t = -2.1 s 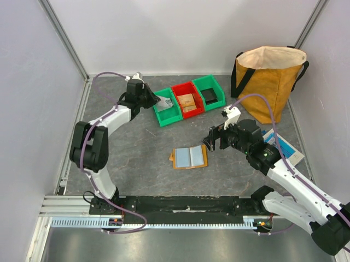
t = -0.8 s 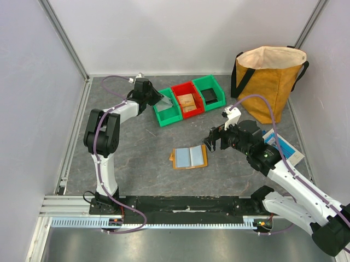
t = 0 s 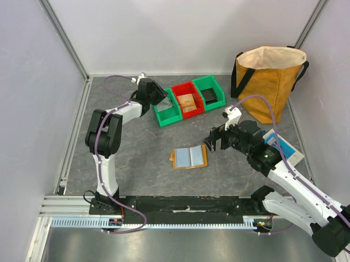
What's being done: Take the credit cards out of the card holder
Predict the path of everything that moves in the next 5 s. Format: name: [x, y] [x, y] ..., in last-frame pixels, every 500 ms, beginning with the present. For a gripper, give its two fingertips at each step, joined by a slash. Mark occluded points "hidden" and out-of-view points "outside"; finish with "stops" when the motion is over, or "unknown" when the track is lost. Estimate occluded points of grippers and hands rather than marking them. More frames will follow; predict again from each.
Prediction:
robot's left gripper: [163, 97]/[167, 94] [153, 95]/[162, 90] [174, 122]/[183, 122] [177, 155]/[181, 155] [172, 163]/[174, 163] [172, 161]/[175, 160] [170, 159]/[176, 158] [170, 158]/[175, 157] [177, 147]/[182, 146] [181, 153]/[182, 153] [177, 158]/[177, 158]
robot's right gripper: [203, 139]/[218, 131] [204, 141]/[219, 133] [193, 150]/[205, 143] [188, 160]/[196, 156] [188, 155]/[198, 149] [185, 159]/[198, 149] [183, 160]/[194, 150] [188, 154]/[190, 152] [189, 152]/[190, 151] [188, 153]/[189, 152] [185, 155]/[193, 151]

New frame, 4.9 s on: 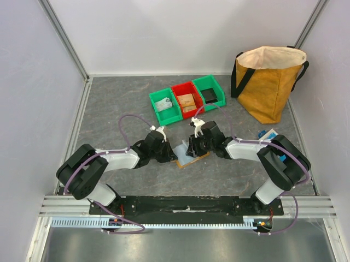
robot's right gripper: [187, 154]/[191, 152] [182, 161]/[194, 152] [183, 160]/[195, 150] [194, 150]/[206, 142] [184, 152]/[196, 141] [181, 160]/[192, 148] [187, 154]/[199, 143] [185, 150]/[197, 140] [181, 162]/[192, 149] [184, 158]/[194, 147] [187, 154]/[197, 145]

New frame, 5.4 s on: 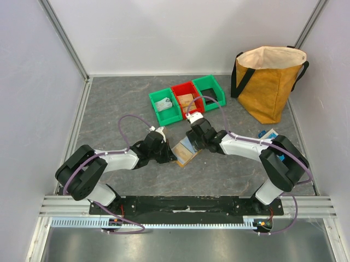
robot's left gripper: [176, 159]/[176, 159] [174, 161]/[174, 161] [172, 161]/[172, 161] [171, 161]/[171, 161] [171, 161]/[171, 161] [171, 161]/[171, 161] [171, 162]/[171, 162] [171, 162]/[171, 162] [170, 164]/[170, 164] [163, 161]/[171, 160] [166, 159]/[170, 158]
robot's right gripper: [195, 144]/[207, 138] [186, 140]/[195, 134] [178, 161]/[186, 150] [178, 161]/[187, 150] [181, 157]/[190, 147] [177, 162]/[185, 150] [177, 162]/[185, 151] [178, 162]/[186, 151] [186, 152]/[195, 144] [184, 152]/[190, 143] [183, 156]/[190, 146]

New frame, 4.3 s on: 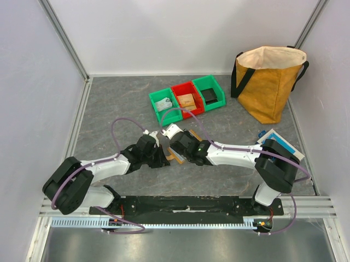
orange card holder: [185, 147] [186, 147] [185, 147] [185, 147] [183, 148] [179, 149] [177, 152] [176, 155] stops
robot's left gripper: [168, 164]/[169, 164] [164, 159]/[171, 158] [167, 159]/[167, 159] [167, 159]/[167, 159] [168, 160]/[168, 160] [168, 162]/[168, 162] [162, 169]/[162, 169] [154, 164]/[159, 163] [160, 155]/[163, 154] [164, 158]/[164, 158] [166, 158]/[166, 158]
robot's right gripper: [185, 148]/[192, 141] [184, 155]/[191, 145] [183, 159]/[189, 148] [183, 160]/[188, 150] [184, 156]/[188, 148] [184, 147]/[186, 144] [174, 155]/[180, 144] [171, 162]/[178, 151] [172, 158]/[178, 151] stops

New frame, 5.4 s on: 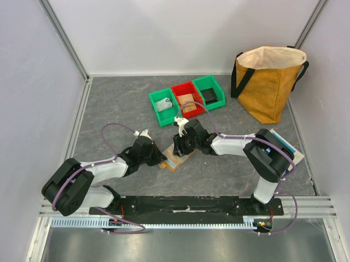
orange card holder: [177, 155] [178, 154] [178, 154] [178, 154] [178, 154] [178, 154] [178, 154] [178, 154] [181, 155] [184, 155] [187, 156]
robot's left gripper: [166, 158]/[166, 158] [165, 158]/[165, 158] [164, 159]/[164, 159] [163, 157]/[163, 157] [164, 158]/[164, 158] [165, 156]/[165, 156] [164, 155]/[170, 153] [168, 156]/[173, 153] [170, 154]/[174, 151] [177, 148]/[180, 146] [176, 151]/[180, 149]
robot's right gripper: [174, 153]/[180, 150] [176, 152]/[179, 151] [177, 151]/[177, 151] [177, 151]/[177, 151] [177, 151]/[177, 151] [177, 151]/[177, 151] [177, 151]/[177, 151] [177, 151]/[177, 151] [181, 153]/[184, 152] [190, 151]/[193, 150] [186, 154]/[189, 153]

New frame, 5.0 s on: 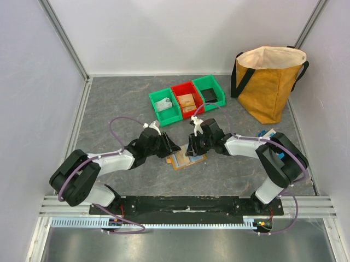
robot's left gripper: [176, 151]/[180, 149] [176, 153]/[180, 151] [175, 154]/[179, 152] [179, 155]/[182, 154] [183, 154]/[183, 154] [188, 147]/[190, 146] [203, 152]/[208, 152] [187, 149]/[193, 147] [187, 152]/[193, 150] stops
robot's right gripper: [186, 154]/[190, 153] [188, 153]/[188, 153] [188, 153]/[188, 153] [188, 153]/[188, 153] [189, 152]/[193, 151] [200, 146]/[208, 145] [209, 145]/[217, 143] [205, 151]/[207, 151] [202, 150]/[202, 150] stops

